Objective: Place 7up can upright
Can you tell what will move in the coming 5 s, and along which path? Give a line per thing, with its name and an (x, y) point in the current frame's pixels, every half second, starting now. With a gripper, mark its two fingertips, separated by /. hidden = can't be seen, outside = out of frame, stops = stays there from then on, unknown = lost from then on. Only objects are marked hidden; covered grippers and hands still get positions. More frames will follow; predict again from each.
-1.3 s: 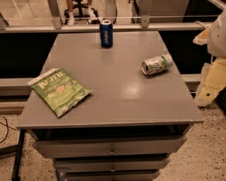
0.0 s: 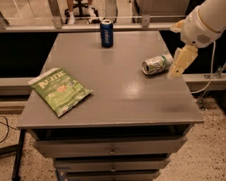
white and green 7up can: (157, 65) (157, 65) (157, 65) (157, 64) (158, 63) (159, 59) (161, 49) (157, 42) (155, 40) (151, 47) (150, 53)
robot gripper with yellow fingers: (171, 77)/(172, 29) (158, 77)/(157, 36) (151, 77)/(149, 41) (150, 76)/(148, 46) (148, 74)/(147, 51) (148, 69)/(147, 51) (149, 57)/(148, 40) (147, 46)/(148, 31) (147, 40)/(148, 27) (146, 44)/(148, 33) (147, 47)/(149, 38)

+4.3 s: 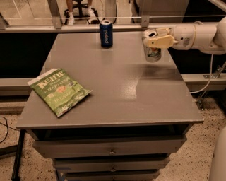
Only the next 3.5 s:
white and green 7up can: (152, 46) (151, 51) (151, 54) (151, 55) (149, 55) stops
robot gripper with yellow fingers: (145, 43)/(148, 31) (147, 46)/(149, 36) (147, 47)/(149, 39) (148, 48)/(150, 40) (149, 51)/(151, 42) (154, 55)/(154, 43) (167, 59)/(165, 43) (177, 61)/(173, 42)

